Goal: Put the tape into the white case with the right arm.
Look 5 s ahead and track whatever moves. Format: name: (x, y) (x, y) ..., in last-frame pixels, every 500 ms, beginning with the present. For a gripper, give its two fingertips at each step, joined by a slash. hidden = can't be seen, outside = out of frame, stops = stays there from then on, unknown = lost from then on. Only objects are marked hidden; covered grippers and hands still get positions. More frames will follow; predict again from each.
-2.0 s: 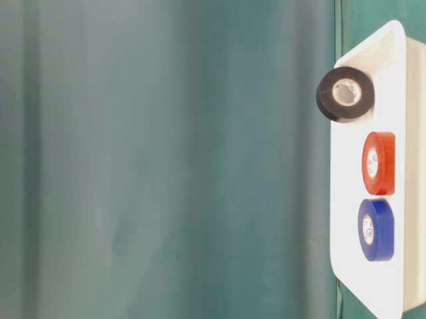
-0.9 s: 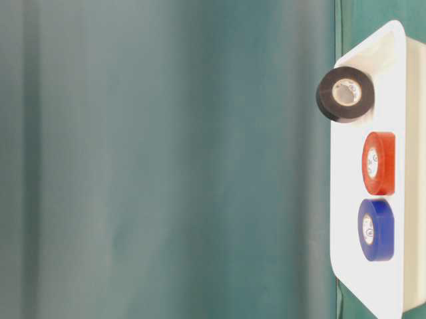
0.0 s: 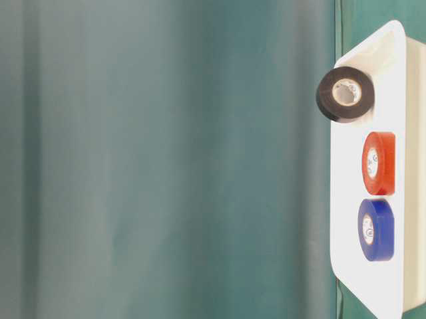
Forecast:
white tape roll: hidden hidden (418, 42) (382, 63) (351, 82) (356, 84) (383, 102) (387, 101) (391, 101) stops
robot's right gripper: outside outside (411, 39)/(404, 44) (358, 73)/(355, 73) (337, 82)/(335, 80) (342, 82)/(340, 80) (365, 63)/(355, 58) outside outside outside outside

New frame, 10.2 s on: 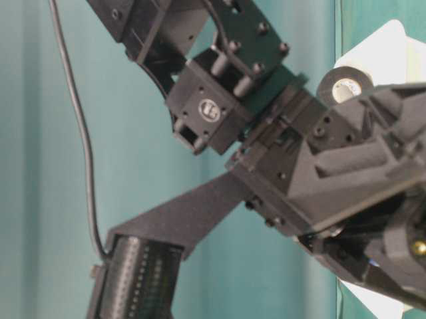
yellow tape roll: hidden hidden hidden (347, 251) (368, 251) (389, 252) stops
robot's right gripper: outside outside/(424, 298) (349, 268)/(346, 263) (330, 243)/(327, 239) (334, 249)/(323, 233) (353, 223)/(336, 203) (345, 107)/(329, 101) (359, 2)/(343, 12) outside outside outside

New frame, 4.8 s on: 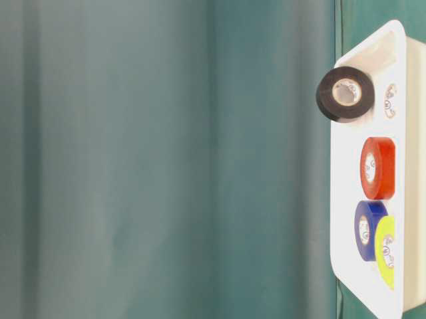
robot's right gripper: outside outside outside outside/(390, 4) (425, 122)/(401, 130) outside outside outside outside outside outside

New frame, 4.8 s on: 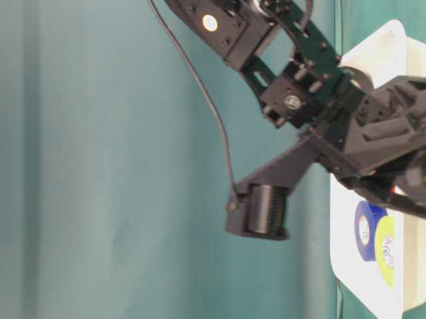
teal tape roll: hidden (407, 223) (387, 203) (362, 185) (368, 186) (374, 186) (381, 187) (385, 187) stops
robot's right gripper: outside (425, 227)/(419, 225) (399, 207)/(394, 205) (369, 193)/(365, 191) (376, 199)/(358, 186) (377, 196)/(346, 173) (345, 100)/(319, 91) outside/(309, 8) outside outside outside

